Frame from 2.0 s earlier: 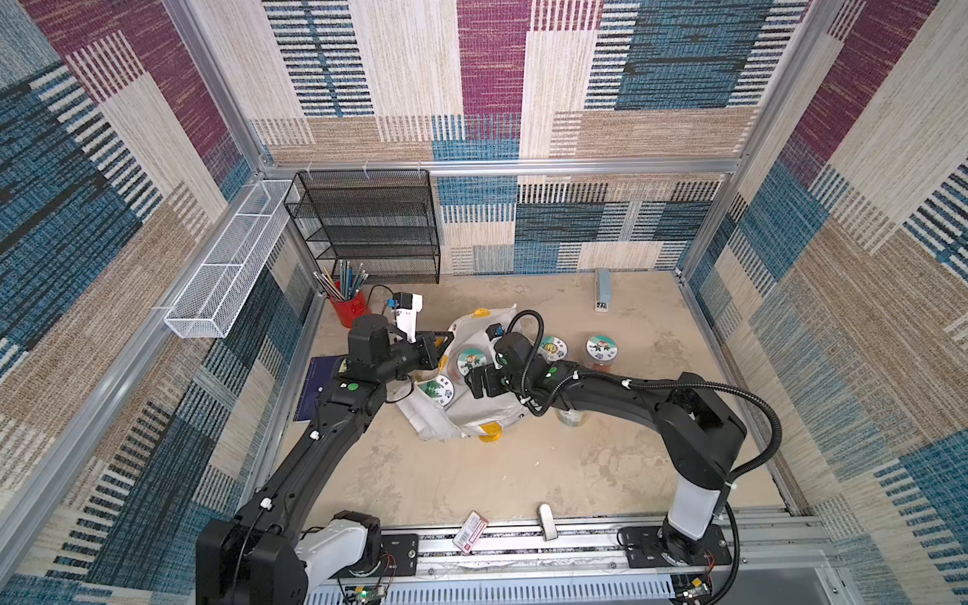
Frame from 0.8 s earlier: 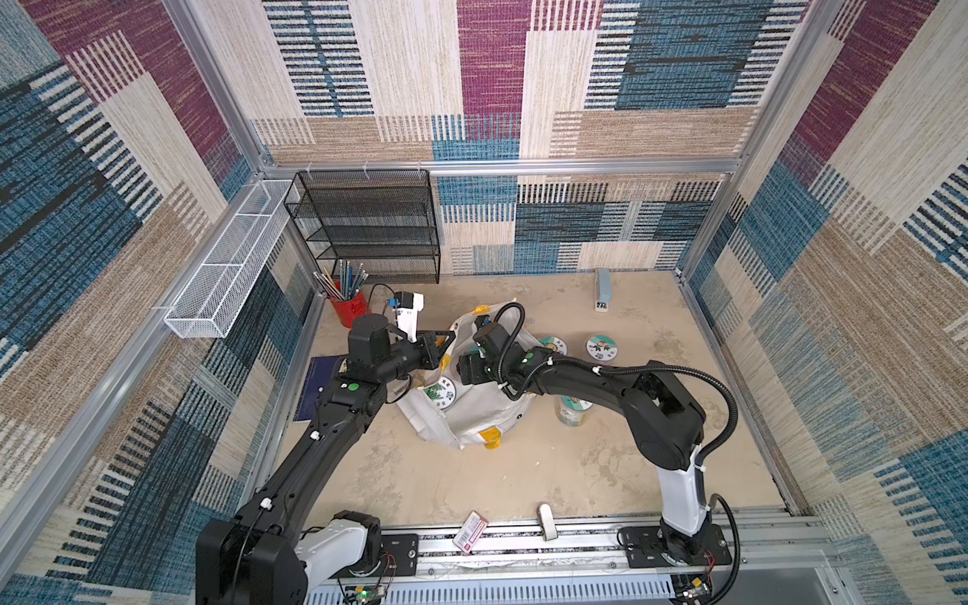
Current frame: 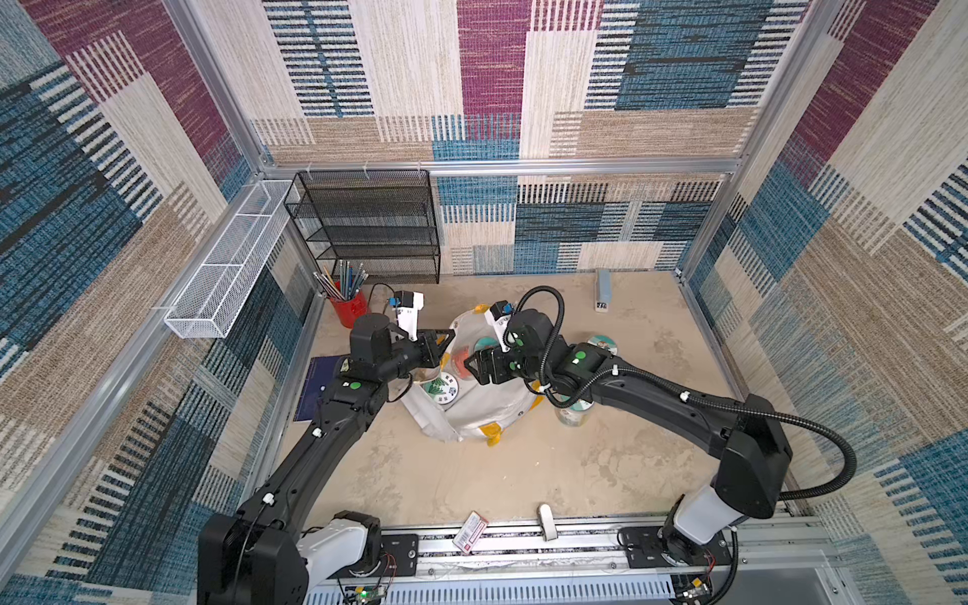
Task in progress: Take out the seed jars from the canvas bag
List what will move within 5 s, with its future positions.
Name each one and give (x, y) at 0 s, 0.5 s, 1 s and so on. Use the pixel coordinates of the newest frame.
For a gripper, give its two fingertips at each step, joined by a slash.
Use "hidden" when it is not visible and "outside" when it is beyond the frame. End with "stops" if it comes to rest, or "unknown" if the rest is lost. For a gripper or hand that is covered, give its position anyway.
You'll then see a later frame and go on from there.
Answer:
seed jar with red label: (476, 358) (510, 349) (551, 399) (548, 430) stops
seed jar with green label: (442, 392) (438, 391) (434, 389) (434, 389) (434, 389) (443, 390) (452, 395) (458, 398) stops
robot's left gripper: (453, 333)/(454, 333) (447, 331)/(448, 331) (438, 328)/(439, 328) (433, 328)/(434, 328) (435, 328)/(435, 328) (448, 327)/(448, 327) (458, 333)/(458, 333) stops
robot's right gripper: (465, 364)/(494, 355) (496, 347)/(526, 335) (541, 406)/(575, 395) (536, 434)/(568, 424) (523, 422)/(561, 411) (511, 372)/(540, 359) (464, 395)/(492, 382) (451, 397)/(482, 385) (440, 407)/(471, 394) (424, 399)/(457, 387) (434, 398)/(463, 388)

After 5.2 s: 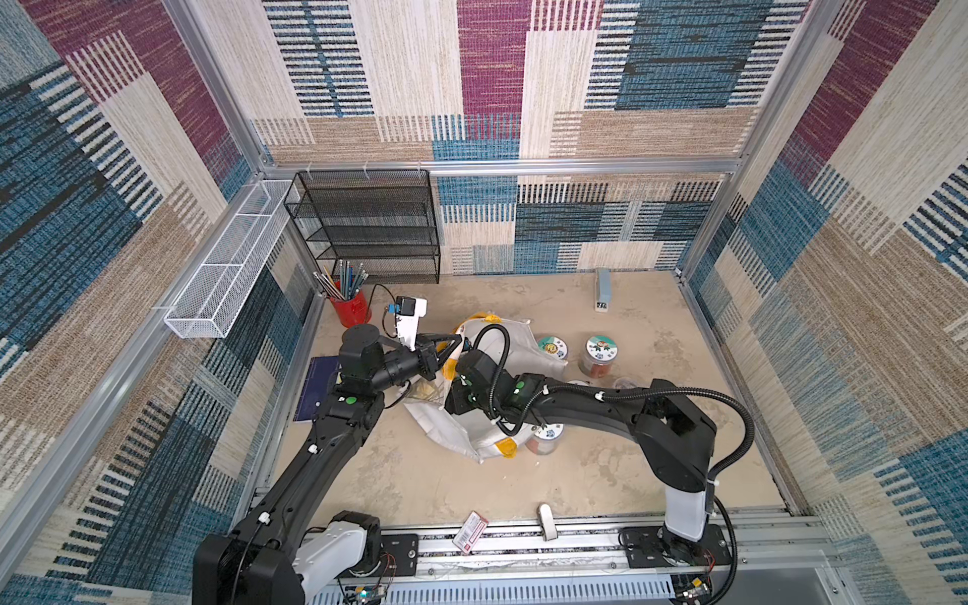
white canvas bag with yellow handles: (484, 386) (469, 383) (464, 378) (464, 375) (468, 377) (475, 373) (478, 361) (470, 347) (466, 341) stops
seed jar with green label: (461, 399) (472, 380) (517, 377) (588, 402) (601, 443) (600, 457) stops
robot's left gripper: (459, 337)/(460, 337) (452, 335)/(453, 335) (447, 332)/(447, 332) (443, 334)/(444, 334) (445, 334)/(445, 334) (452, 324)/(453, 324) (457, 315)/(457, 315) (442, 281)/(443, 281) (443, 288)/(444, 287) (443, 284)/(444, 283) (439, 292)/(440, 292)
robot's right gripper: (436, 394)/(466, 384) (460, 378)/(489, 368) (506, 366)/(537, 359) (570, 397)/(606, 400) (588, 450)/(625, 457) (580, 417)/(621, 430) (553, 376)/(583, 373) (544, 364)/(577, 357) (513, 366)/(542, 367) (505, 369)/(515, 370) (511, 323)/(512, 323)

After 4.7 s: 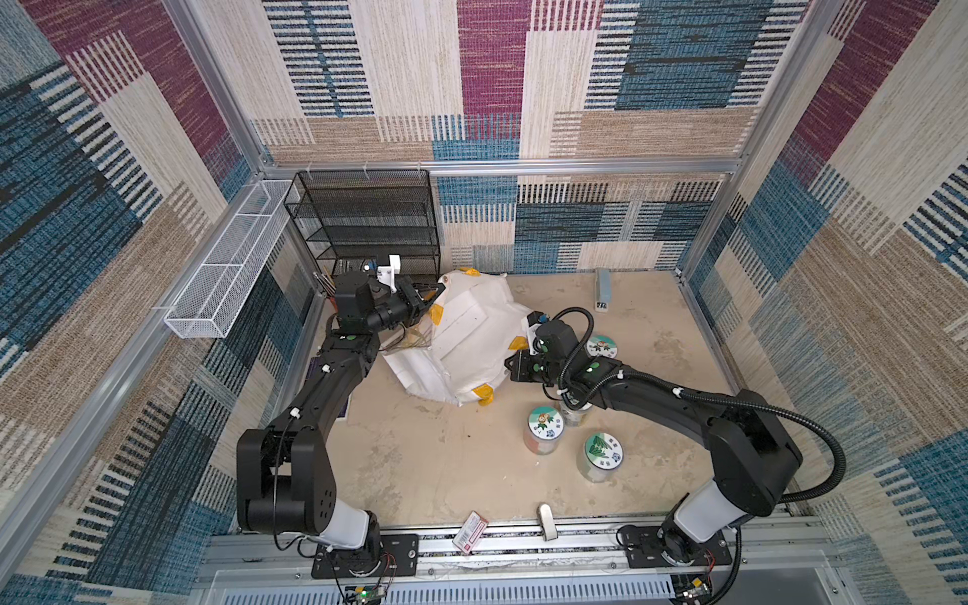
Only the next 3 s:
white canvas bag with yellow handles: (464, 340) (467, 330) (452, 348) (445, 357) stops
robot's left gripper: (444, 287)/(444, 286) (431, 303)/(432, 302) (404, 333)/(427, 321) (349, 329)/(387, 317) (341, 390)/(376, 379) (353, 368)/(390, 362) (354, 368)/(392, 362)
robot's right gripper: (505, 362)/(506, 362) (508, 315)/(509, 315) (493, 325)/(516, 322) (540, 304)/(570, 301) (636, 322)/(675, 333) (662, 342)/(705, 359) (642, 348)/(682, 358)

